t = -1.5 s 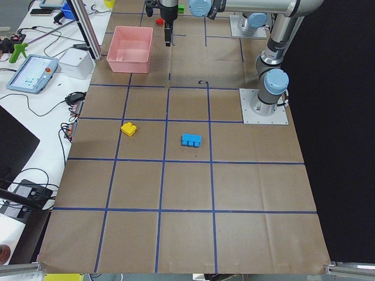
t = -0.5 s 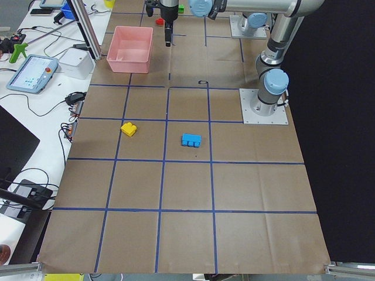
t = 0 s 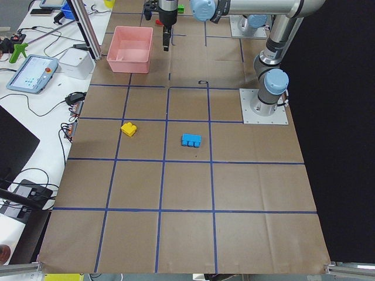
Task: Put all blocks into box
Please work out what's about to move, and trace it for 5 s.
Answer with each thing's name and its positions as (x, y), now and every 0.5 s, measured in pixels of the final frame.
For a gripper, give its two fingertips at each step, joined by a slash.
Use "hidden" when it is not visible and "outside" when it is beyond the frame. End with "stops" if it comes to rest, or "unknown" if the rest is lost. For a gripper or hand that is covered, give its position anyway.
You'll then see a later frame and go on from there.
blue block: (191, 140) (191, 140) (191, 140) (191, 140) (191, 140) (191, 140) (191, 140) (191, 140) (191, 140) (192, 140) (179, 126)
robot's left gripper: (165, 54)/(167, 41) (165, 90)/(168, 75) (171, 121)/(175, 104) (171, 131)/(175, 115) (178, 136)/(181, 121) (180, 141)/(183, 126) (183, 144)/(187, 130) (186, 145)/(189, 131) (186, 145)/(189, 132) (187, 144)/(189, 134) (186, 145)/(188, 136)
robot's right gripper: outside outside outside outside outside outside outside (185, 5)/outside (183, 6)/(183, 0) (183, 9)/(183, 3) (183, 11)/(183, 5)

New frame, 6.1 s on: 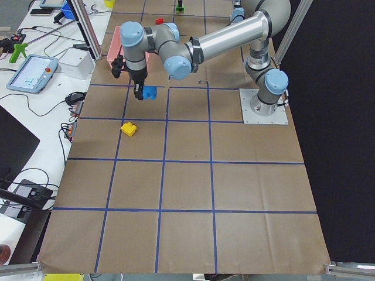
blue block: (146, 93) (139, 75) (131, 57) (127, 46) (129, 52) (132, 58) hidden hidden hidden hidden hidden
green block: (180, 8) hidden hidden hidden hidden hidden hidden hidden (131, 29) (132, 37) (133, 47)
robot's left gripper: (138, 95)/(140, 85) (127, 56)/(126, 47) (125, 47)/(124, 39) (125, 55)/(124, 48) (124, 51)/(123, 40) (120, 45)/(119, 33) (116, 66)/(118, 53) (114, 96)/(121, 81) (116, 110)/(129, 98) (117, 121)/(129, 109) (117, 129)/(129, 118)
robot's right gripper: (182, 11)/(182, 7) (182, 7)/(182, 3) outside outside outside outside (145, 17)/(144, 14) (134, 30)/(133, 26) (133, 31)/(133, 28) (133, 33)/(132, 28) (136, 28)/(135, 22)

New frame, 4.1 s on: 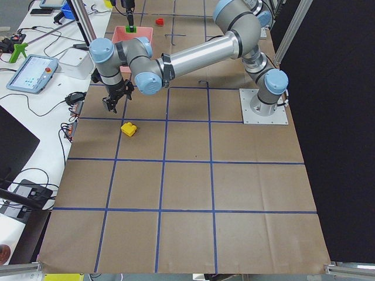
yellow block: (129, 129) (129, 129) (129, 129) (129, 129) (129, 129) (129, 128) (128, 128) (125, 122) (116, 97) (115, 65) (120, 53)
green block: (131, 29) (132, 38) (133, 48) (134, 55) (134, 55) (134, 55) (134, 55) (134, 55) hidden (134, 55) (134, 55)
red block: (159, 22) (159, 22) (159, 22) (159, 22) (159, 22) (159, 22) (159, 22) (159, 22) (159, 22) (156, 15) (153, 7)
robot's left gripper: (116, 111)/(129, 99) (117, 122)/(129, 111) (117, 130)/(129, 118) (122, 133)/(133, 121) (126, 134)/(136, 123) (125, 133)/(135, 123) (125, 132)/(133, 124) (121, 130)/(128, 123) (111, 109)/(116, 100) (113, 67)/(115, 58) (123, 48)/(122, 40)
robot's right gripper: (133, 32)/(133, 29) (133, 32)/(132, 28) (137, 26)/(136, 21) (142, 17)/(140, 9) (147, 8)/(145, 0) (155, 12)/(155, 5) (161, 20)/(161, 13) (162, 25)/(163, 18) (163, 25)/(163, 21) (159, 17)/(160, 14) (153, 4)/(154, 1)

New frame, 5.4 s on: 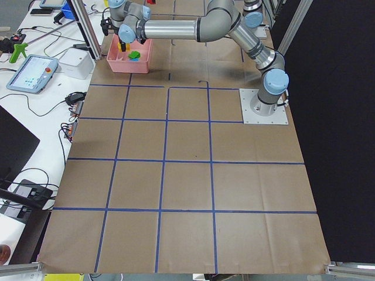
yellow block: (124, 46) (124, 54) (124, 60) stops
red block: (151, 1) hidden hidden hidden (121, 53) (120, 54) stops
robot's left gripper: (124, 51)/(123, 43) (124, 49)/(121, 38) (123, 48)/(121, 35) (136, 48)/(135, 34) (160, 45)/(158, 32) (165, 43)/(164, 32) stops
robot's right gripper: (155, 3)/(155, 0) (151, 4)/(151, 2) (148, 15)/(148, 13) (136, 29)/(136, 28) (129, 31)/(129, 29) (131, 25)/(129, 21) (146, 9)/(145, 3) outside outside outside outside

